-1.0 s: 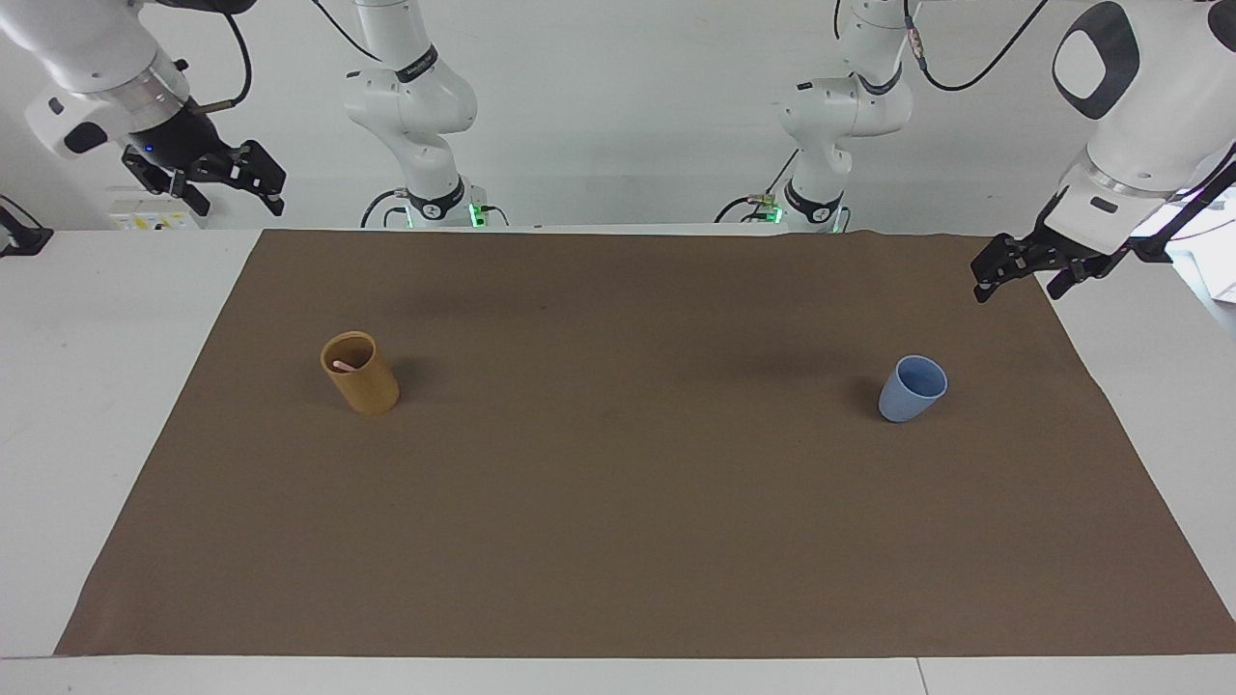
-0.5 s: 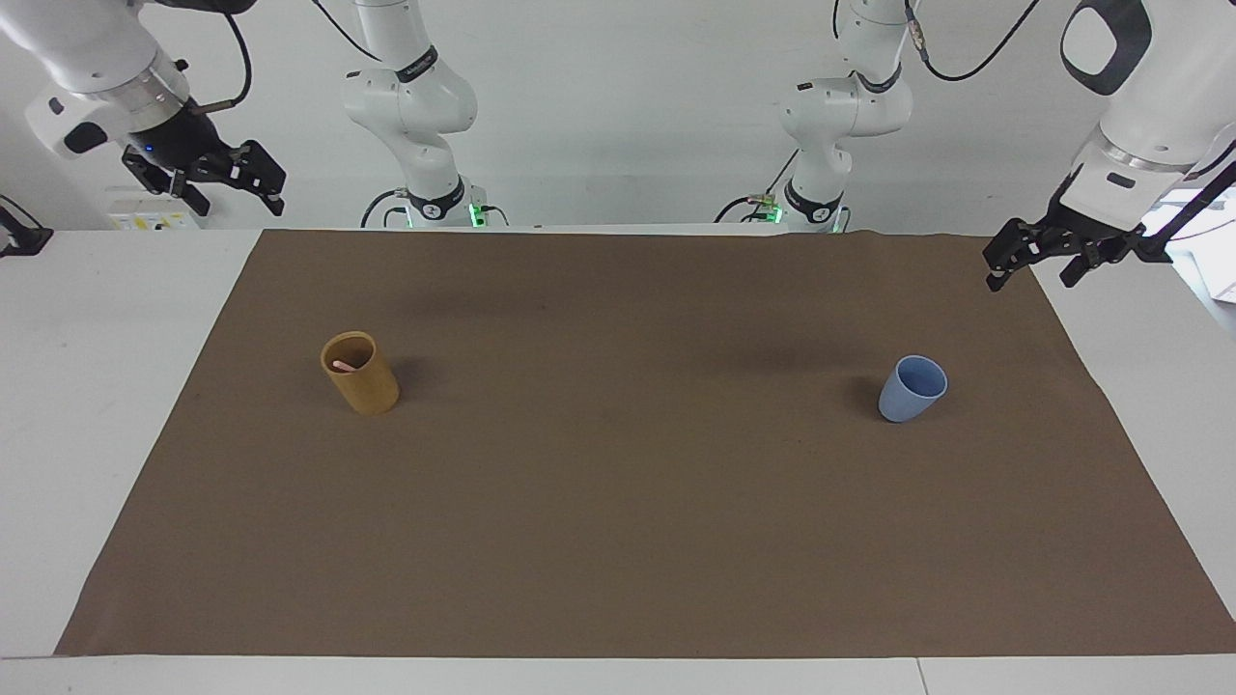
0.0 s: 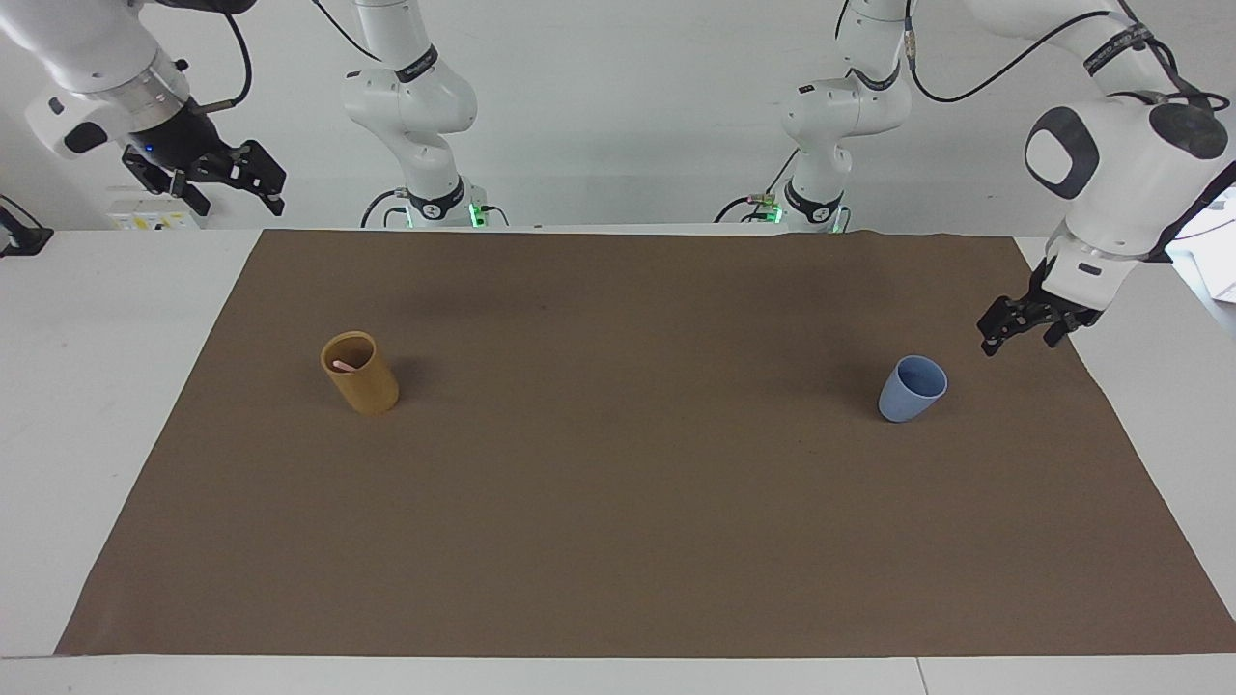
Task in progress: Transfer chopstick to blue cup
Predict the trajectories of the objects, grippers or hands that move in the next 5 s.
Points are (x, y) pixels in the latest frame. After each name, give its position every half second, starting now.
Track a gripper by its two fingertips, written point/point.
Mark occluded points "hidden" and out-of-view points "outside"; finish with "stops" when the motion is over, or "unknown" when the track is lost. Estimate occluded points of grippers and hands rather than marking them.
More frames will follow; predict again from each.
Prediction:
blue cup: (912, 388) (912, 388) (912, 388) (863, 388) (725, 376) (674, 372) stops
robot's left gripper: (991, 349)/(1048, 340) (934, 370)/(984, 360) (916, 375)/(937, 367) (900, 382)/(902, 381) (722, 356)/(724, 355) (689, 367)/(703, 363) (737, 341)/(785, 326) (928, 286)/(989, 280) (1017, 279)/(1080, 272) (1005, 284)/(1070, 279) (1001, 285)/(1065, 280)
robot's right gripper: (209, 206)/(279, 207) (209, 206)/(279, 207) (209, 206)/(279, 207) (209, 206)/(279, 207) (209, 206)/(279, 207) (209, 206)/(279, 207) (209, 206)/(279, 207) (208, 209)/(279, 208) (258, 283)/(333, 275) (299, 342)/(365, 328) (311, 382)/(374, 363)

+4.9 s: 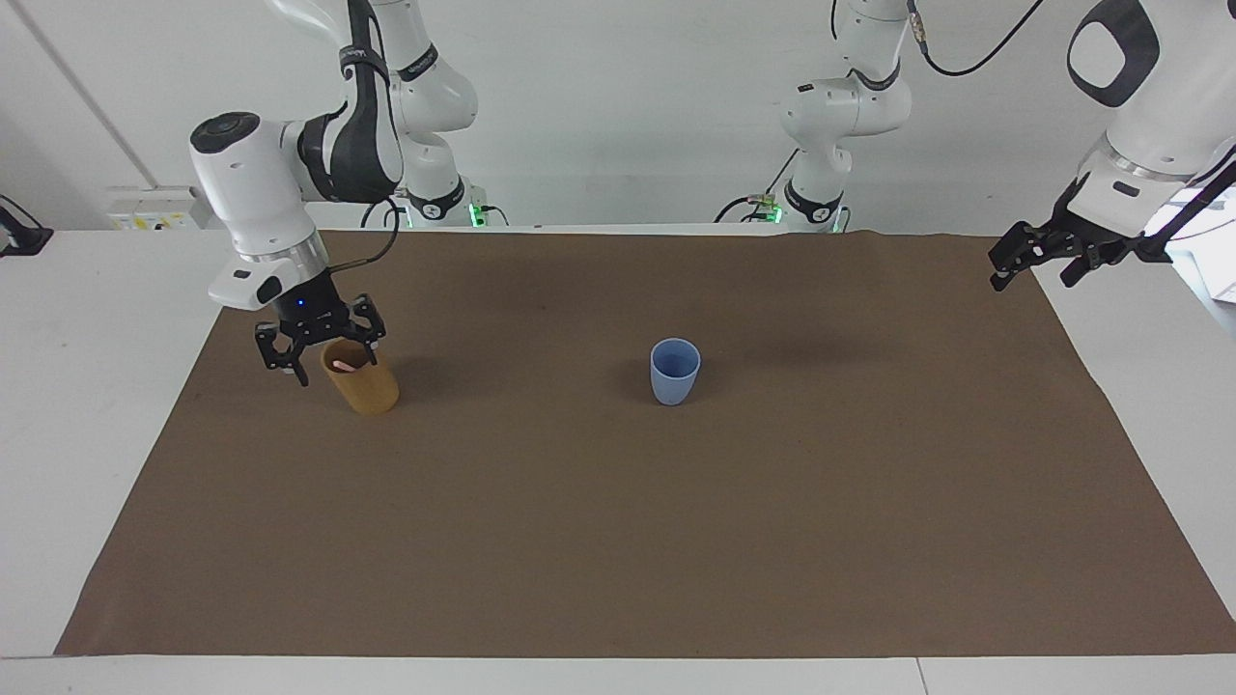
pink chopstick: (357, 375) (357, 375) (357, 375) (346, 373) (374, 294) (560, 309) (690, 334) (685, 349) (674, 364) (672, 376) (672, 376)
robot's right gripper: (309, 378)/(373, 359) (330, 380)/(372, 366) (336, 369)/(359, 362) (336, 366)/(341, 365) (339, 283)/(345, 281) (560, 286)/(566, 284) (698, 331)/(703, 330) (686, 338)/(691, 337) (656, 337)/(693, 330) (532, 319)/(605, 319) (285, 240)/(363, 242)

